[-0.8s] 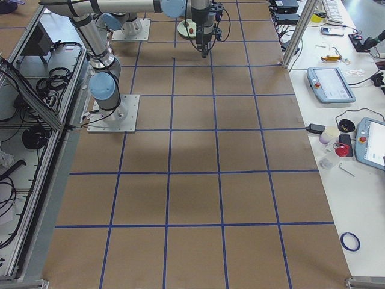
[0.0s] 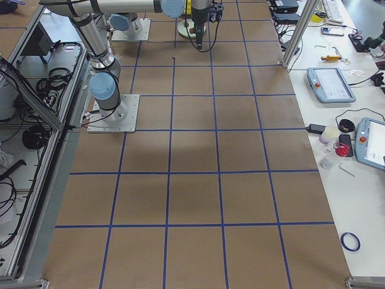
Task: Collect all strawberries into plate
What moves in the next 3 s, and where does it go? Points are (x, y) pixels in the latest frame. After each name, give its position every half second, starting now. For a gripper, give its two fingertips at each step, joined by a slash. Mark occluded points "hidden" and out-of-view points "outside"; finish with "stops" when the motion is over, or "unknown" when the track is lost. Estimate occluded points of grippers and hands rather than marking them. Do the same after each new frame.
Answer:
robot's left gripper: (195, 31)/(194, 34) (191, 24)/(190, 27) (193, 20)/(192, 26) (206, 10)/(205, 18) outside/(209, 6) outside outside

